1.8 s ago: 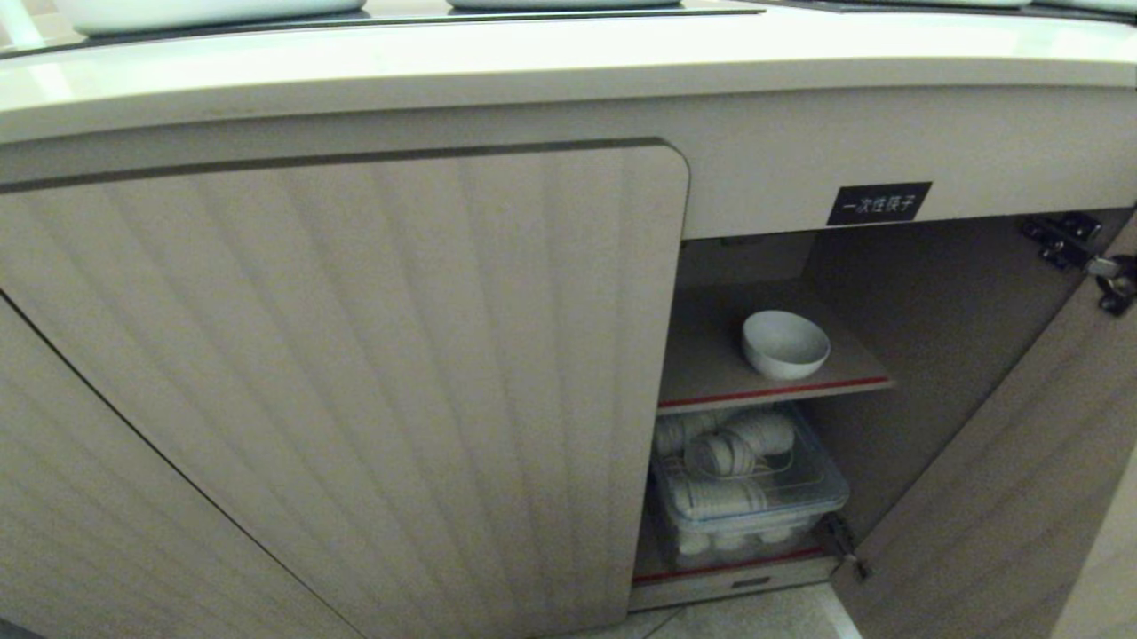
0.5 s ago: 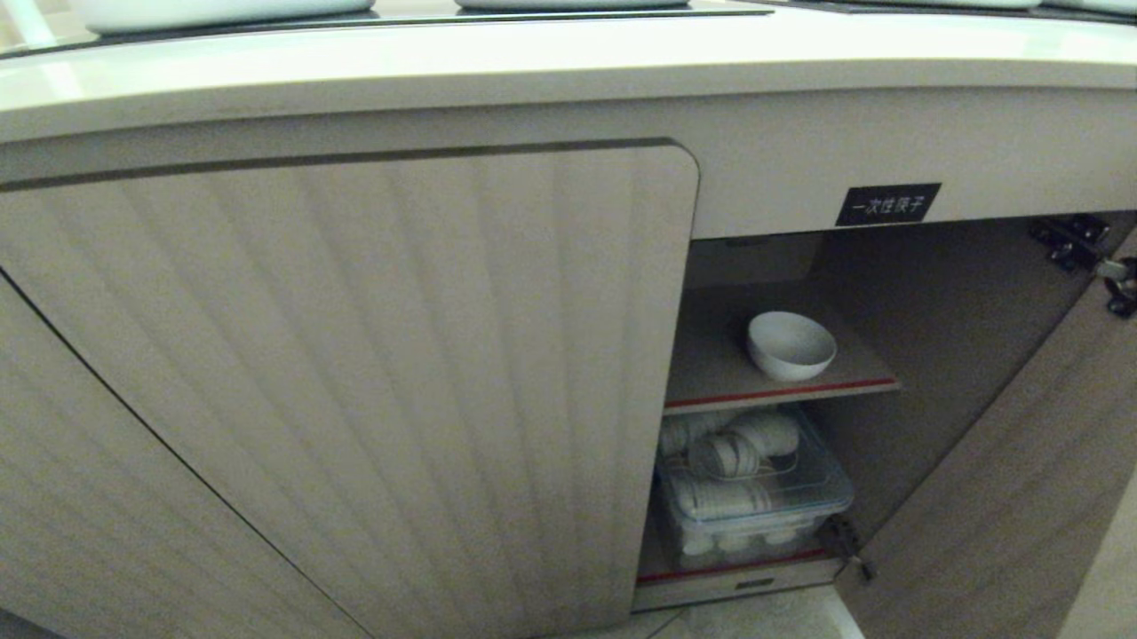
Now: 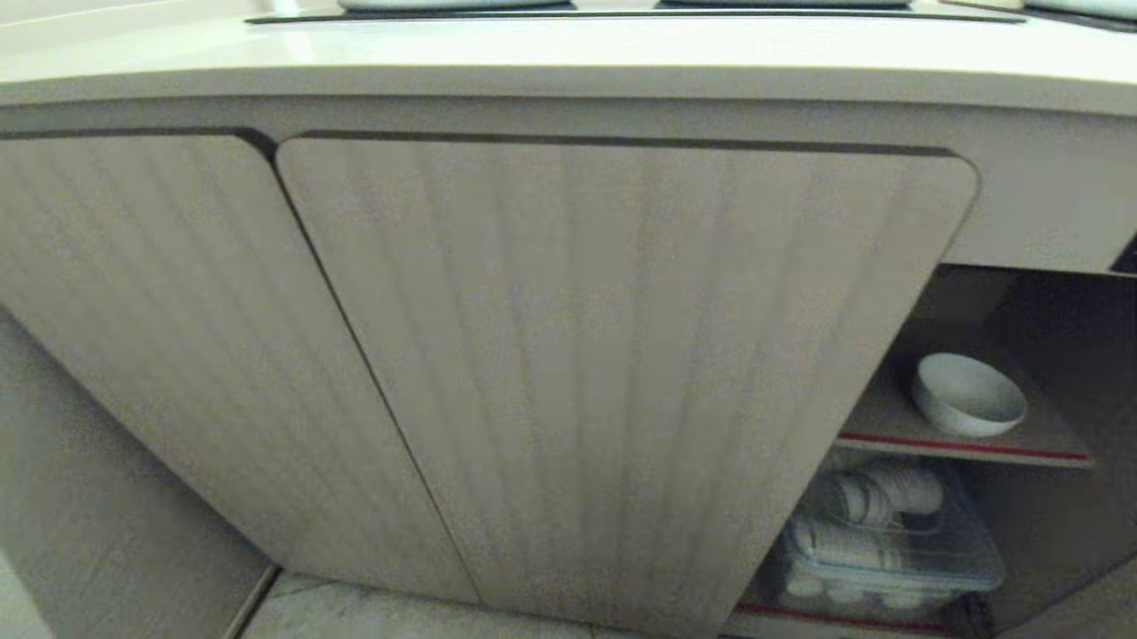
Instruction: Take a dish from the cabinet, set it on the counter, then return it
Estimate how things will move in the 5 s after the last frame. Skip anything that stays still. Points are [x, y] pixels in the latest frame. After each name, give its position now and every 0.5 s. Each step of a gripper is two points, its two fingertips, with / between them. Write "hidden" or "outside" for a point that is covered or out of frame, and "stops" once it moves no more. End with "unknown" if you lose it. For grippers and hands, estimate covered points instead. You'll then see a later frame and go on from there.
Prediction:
robot's right gripper: outside outside outside outside outside outside outside outside [1127, 613]/[1132, 611] [1052, 546]/[1056, 544] [986, 497]/[989, 496]

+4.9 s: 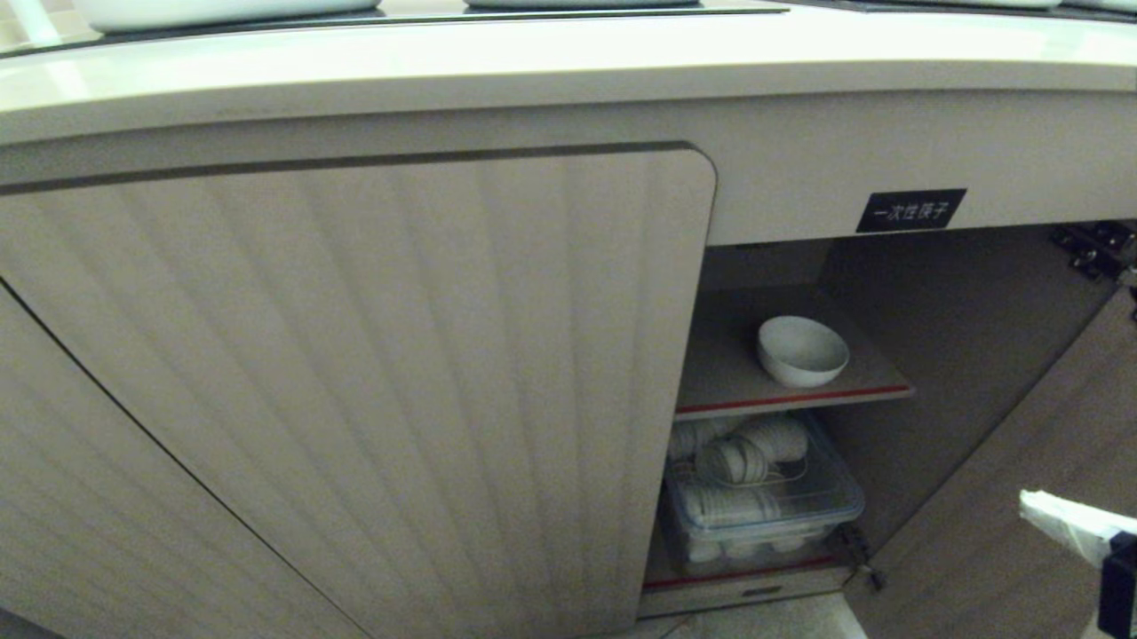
robot's right gripper: [1006, 501]/[1010, 499] [935, 481]/[938, 480] [874, 438]/[877, 437] [859, 410]/[863, 409] [849, 413]/[852, 412] [845, 397]/[847, 397] [843, 382]/[846, 382] [832, 384]/[835, 383] [817, 387]/[820, 387] [812, 389]/[815, 389] [818, 355]/[821, 355]

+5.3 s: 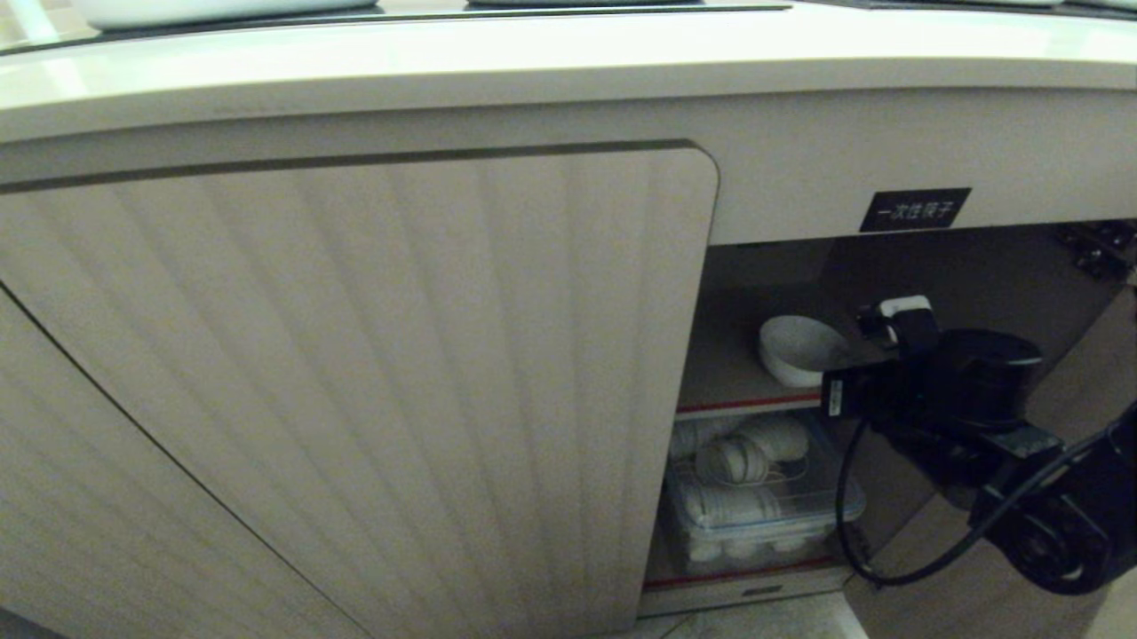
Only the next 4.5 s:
robot's right gripper: [826, 351]/[829, 351] [848, 350]/[851, 350] [842, 354]/[861, 353] [822, 341]/[884, 337] [811, 351]/[887, 345] [806, 353]/[888, 347] [822, 347]/[907, 345] [834, 328]/[920, 329] [825, 330]/[908, 331] [813, 319]/[893, 319]

